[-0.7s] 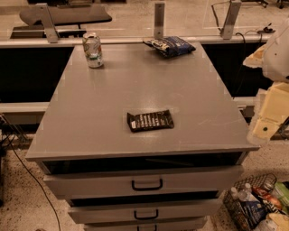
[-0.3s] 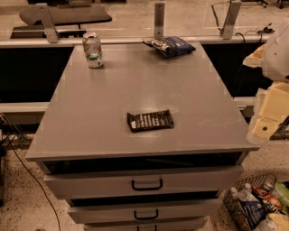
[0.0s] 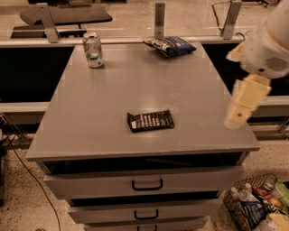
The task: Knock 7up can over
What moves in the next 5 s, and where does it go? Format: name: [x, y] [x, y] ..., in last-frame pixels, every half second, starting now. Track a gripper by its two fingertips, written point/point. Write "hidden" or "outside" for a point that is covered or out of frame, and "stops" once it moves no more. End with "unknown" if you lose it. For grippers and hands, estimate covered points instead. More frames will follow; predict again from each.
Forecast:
robot gripper: [230, 125]/[228, 57] [187, 99]/[192, 45] [162, 86]/[172, 40] [147, 79]/[160, 38] [131, 73]/[149, 36] [116, 67]/[133, 34] [101, 61]/[118, 31] [88, 56]/[104, 30] [84, 55]/[96, 31] [82, 53]/[92, 33] [84, 51]/[91, 38]

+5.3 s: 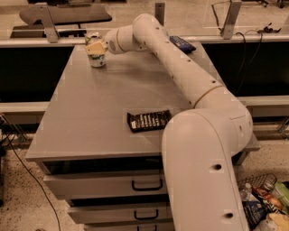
silver and green 7up can: [95, 50] [106, 48] [121, 41] [133, 46] [142, 55] [143, 70] [144, 78] [145, 81] [143, 86] stops
robot gripper: [85, 50]/[90, 41] [95, 48]/[101, 39] [111, 43]/[116, 32] [124, 51]/[128, 39] [135, 63]/[135, 50] [139, 79]/[135, 64] [142, 88]/[135, 72] [143, 92]/[136, 76] [149, 98]/[133, 71] [152, 94]/[142, 58] [156, 91]/[150, 44]

